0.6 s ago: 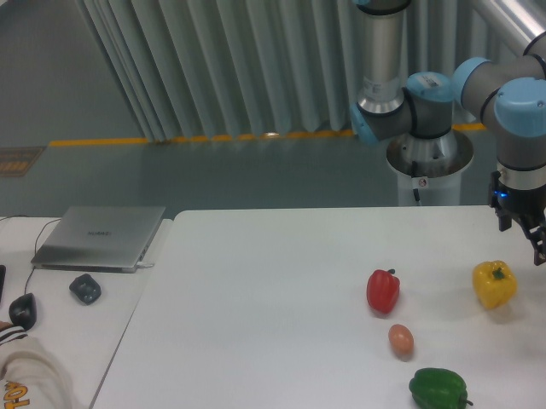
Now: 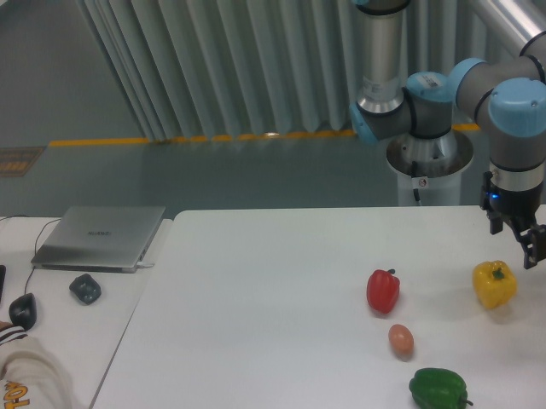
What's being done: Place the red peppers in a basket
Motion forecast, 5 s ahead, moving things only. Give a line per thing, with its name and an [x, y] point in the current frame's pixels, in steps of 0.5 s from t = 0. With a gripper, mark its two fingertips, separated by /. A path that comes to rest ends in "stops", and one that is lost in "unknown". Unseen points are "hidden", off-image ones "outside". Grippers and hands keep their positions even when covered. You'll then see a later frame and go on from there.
red bell pepper: [383, 291] [383, 291] [383, 291] [383, 291] [383, 291] [383, 291] [383, 291] [383, 291] [384, 292] [387, 284] [406, 272]
gripper: [526, 262]/[494, 232] [499, 276]/[469, 246] [476, 290]/[445, 262] [436, 283]/[397, 263] [429, 291]/[384, 283] [412, 295]/[368, 286] [402, 299]/[361, 288] [404, 299]/[364, 288] [396, 298]/[373, 291] [391, 290]/[378, 286] [404, 268]/[390, 261]

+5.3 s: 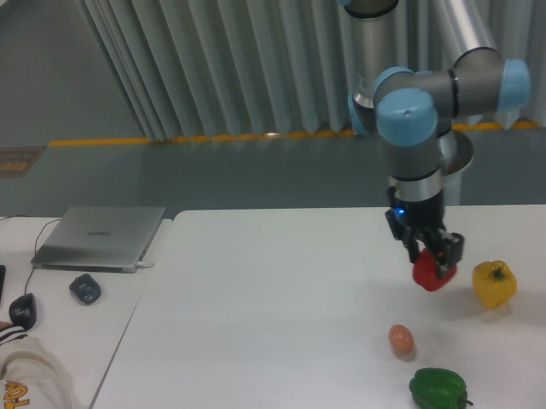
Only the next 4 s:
red bell pepper: [433, 269] [505, 285] hidden hidden hidden hidden hidden hidden hidden
gripper: [437, 272]/[423, 264] [509, 288]/[492, 282] outside outside outside outside outside outside outside/[539, 257]

